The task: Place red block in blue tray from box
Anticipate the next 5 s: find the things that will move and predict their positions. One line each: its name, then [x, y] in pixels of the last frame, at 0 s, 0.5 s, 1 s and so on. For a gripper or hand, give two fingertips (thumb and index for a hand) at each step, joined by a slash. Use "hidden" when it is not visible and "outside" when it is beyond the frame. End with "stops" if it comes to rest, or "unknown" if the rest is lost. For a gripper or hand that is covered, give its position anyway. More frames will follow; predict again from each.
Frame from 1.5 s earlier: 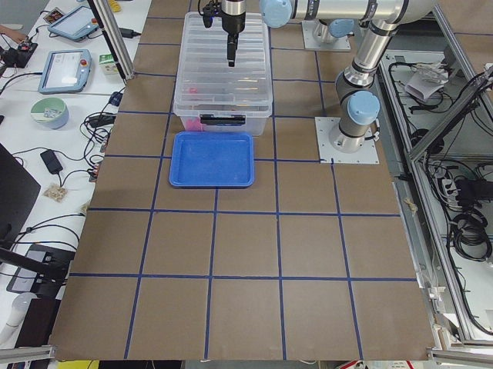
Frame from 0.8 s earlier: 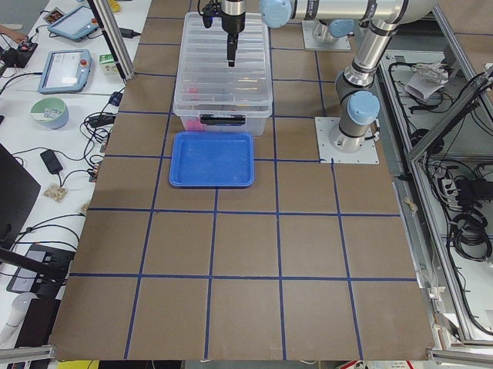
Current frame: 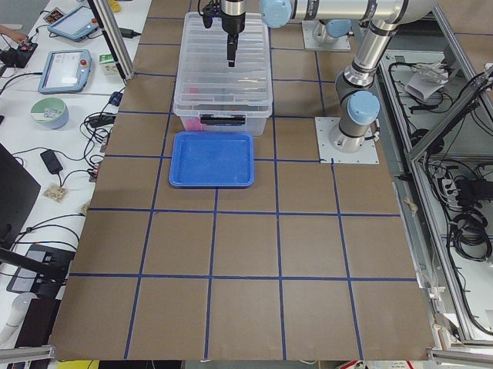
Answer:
clear plastic box lid: [224, 56] [225, 48] [225, 39] [226, 33] [226, 28] [226, 24] stops
black robot gripper: [231, 66]/[231, 62] [231, 66]/[231, 62] [231, 66]/[231, 62] [231, 66]/[231, 62] [231, 66]/[231, 62] [231, 66]/[231, 62] [234, 81]/[233, 76] [236, 97]/[234, 92] [238, 108]/[235, 104] [239, 115]/[236, 111] [237, 118]/[236, 114]

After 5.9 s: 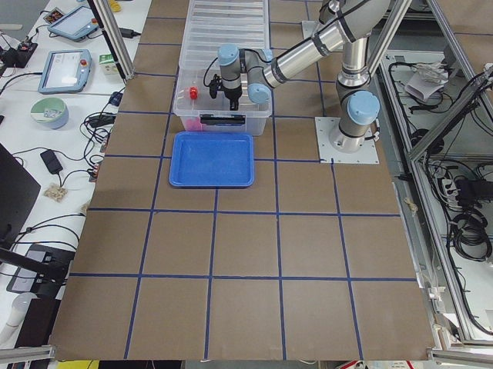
clear plastic box lid: [226, 24] [226, 24] [226, 24] [226, 24] [226, 24] [226, 24] [226, 24] [226, 24] [226, 32] [225, 40] [225, 48]
red block: hidden hidden hidden hidden [224, 94] [224, 120] [225, 146] [223, 165] stops
black robot gripper: [234, 121]/[233, 117] [233, 122]/[233, 118] [229, 114]/[228, 110] [224, 105]/[223, 101] [220, 99]/[219, 94] [220, 125]/[219, 120] [220, 151]/[219, 146] [218, 171]/[217, 165] [217, 139]/[214, 133] [216, 108]/[212, 102] [217, 85]/[213, 80]
person's hand: outside outside outside outside [13, 29]/[21, 27] [17, 32]/[24, 30] [20, 35]/[27, 33] stops

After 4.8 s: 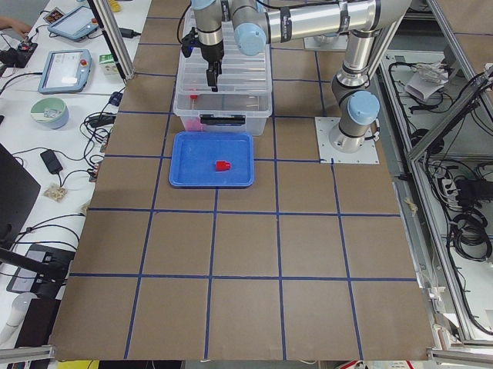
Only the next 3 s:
clear plastic box lid: [225, 45] [225, 51] [224, 58] stops
black robot gripper: [215, 91]/[210, 86] [219, 79]/[215, 73] [222, 66]/[220, 60] [225, 58]/[224, 52] [228, 56]/[227, 50] stops

